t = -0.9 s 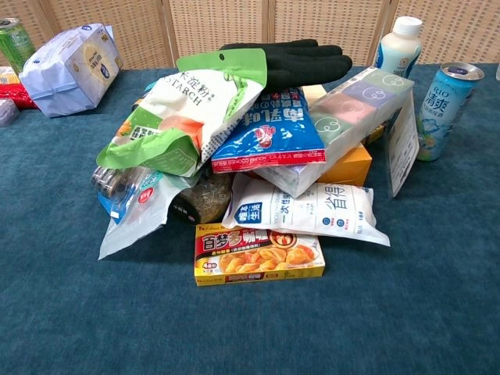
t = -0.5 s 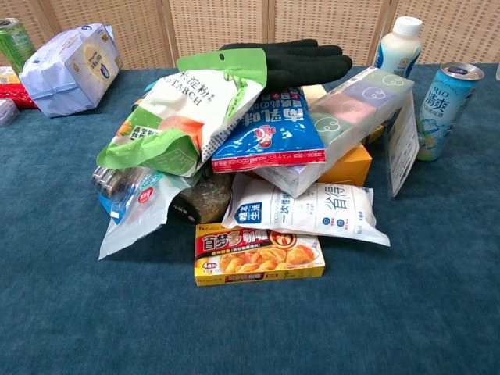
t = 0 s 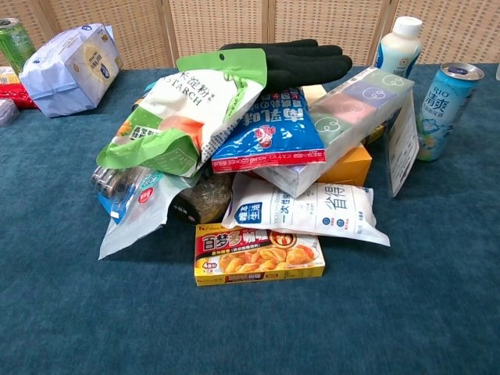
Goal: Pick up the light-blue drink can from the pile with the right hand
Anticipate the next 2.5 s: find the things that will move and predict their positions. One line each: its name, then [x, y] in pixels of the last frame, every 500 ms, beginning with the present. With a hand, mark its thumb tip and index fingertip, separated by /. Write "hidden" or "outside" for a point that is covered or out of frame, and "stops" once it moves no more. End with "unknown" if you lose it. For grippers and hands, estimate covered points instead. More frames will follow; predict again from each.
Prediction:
light-blue drink can: [444, 112] [444, 112] [444, 112] [438, 112] [442, 119] [474, 83]
flat clear package with white label: [402, 143] [402, 143] [402, 143] [400, 142] [398, 140] [415, 151]
right robot hand: outside outside [437, 114]/[461, 61] [419, 113]/[447, 58] [417, 106]/[449, 65] outside

